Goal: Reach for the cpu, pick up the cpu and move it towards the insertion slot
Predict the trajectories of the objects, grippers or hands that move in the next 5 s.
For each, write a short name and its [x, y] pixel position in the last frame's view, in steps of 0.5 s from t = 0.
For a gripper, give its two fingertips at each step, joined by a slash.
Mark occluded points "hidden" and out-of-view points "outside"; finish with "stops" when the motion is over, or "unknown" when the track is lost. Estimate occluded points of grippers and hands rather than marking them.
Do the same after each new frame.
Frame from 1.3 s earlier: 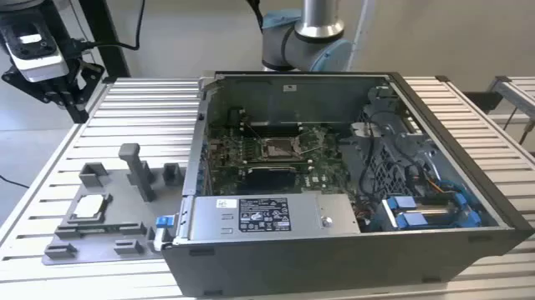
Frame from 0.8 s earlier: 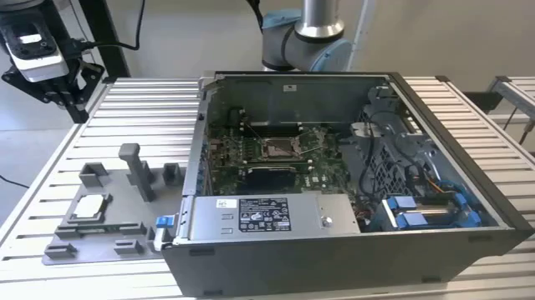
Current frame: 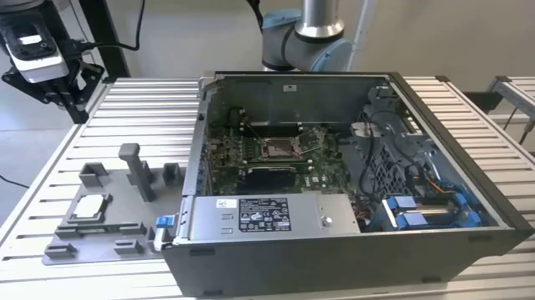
black two-finger gripper: [79, 122]/[84, 120] [72, 126]/[79, 125] [66, 131]/[73, 129] [60, 136]/[67, 134] [58, 138]/[64, 137] [55, 141]/[62, 139] [54, 142]/[64, 139] [36, 139]/[75, 137] [29, 139]/[79, 137] [29, 139]/[79, 137] [31, 143]/[81, 141]

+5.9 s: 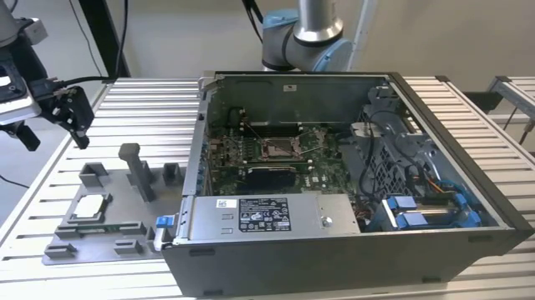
black two-finger gripper: [34, 149]/[83, 148] [35, 153]/[85, 151] [37, 157]/[86, 154] [38, 160]/[86, 157] [40, 163]/[88, 161] [42, 167]/[90, 164] [44, 170]/[92, 167] [46, 173]/[93, 170] [48, 177]/[94, 174] [50, 180]/[96, 178] [51, 183]/[97, 181]

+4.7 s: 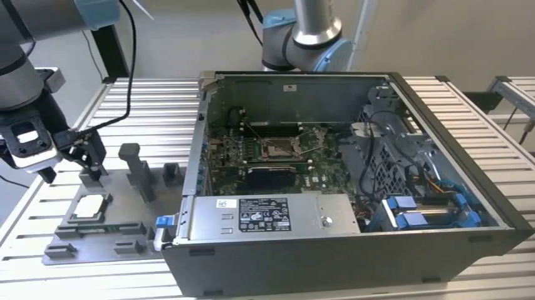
black two-finger gripper: [50, 182]/[96, 179] [52, 184]/[97, 182] [53, 187]/[98, 184] [55, 190]/[99, 187] [57, 193]/[100, 191] [59, 196]/[102, 194] [60, 199]/[103, 196] [62, 201]/[104, 198] [63, 202]/[105, 200] [64, 204]/[106, 201] [65, 206]/[107, 203]

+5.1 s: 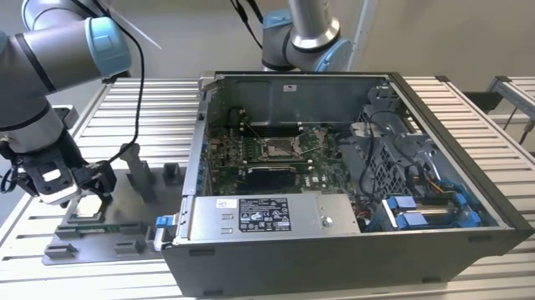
black two-finger gripper: [65, 207]/[107, 203] [66, 208]/[107, 204] [67, 208]/[108, 206] [67, 209]/[108, 207] [68, 210]/[109, 208] [68, 210]/[109, 208] [72, 210]/[106, 208] [76, 211]/[103, 208] [76, 211]/[103, 208] [74, 208]/[101, 205] [72, 205]/[99, 202]

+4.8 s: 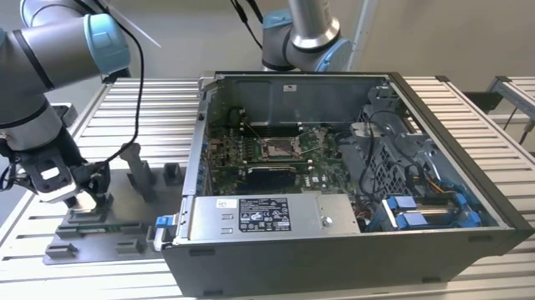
silver CPU chip: [84, 202] [82, 199] [79, 195] [76, 192] [72, 187] [68, 182] [64, 175] [59, 169] [54, 162] [48, 155] [41, 145]
black two-finger gripper: [73, 206]/[99, 203] [70, 203]/[97, 200] [67, 199]/[95, 196] [64, 196]/[92, 193] [61, 192]/[89, 189] [57, 187]/[86, 184] [51, 180]/[81, 177] [46, 173]/[77, 170] [41, 167]/[72, 163] [35, 159]/[67, 155] [27, 149]/[61, 146]

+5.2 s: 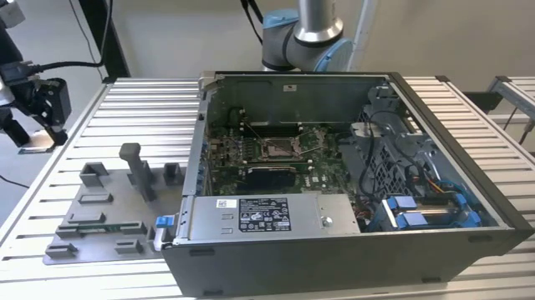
silver CPU chip: [38, 142] [32, 135] [32, 134] [35, 134] [42, 134] [50, 134] [58, 133] [67, 132] [76, 131] [85, 131] [95, 130]
black two-finger gripper: [24, 145]/[59, 142] [18, 138]/[54, 137] [18, 138]/[54, 136] [21, 137]/[57, 136] [27, 137]/[63, 136] [35, 137]/[70, 135] [44, 136]/[78, 135] [53, 136]/[87, 134] [62, 135]/[96, 134] [71, 135]/[105, 133] [80, 134]/[114, 133]

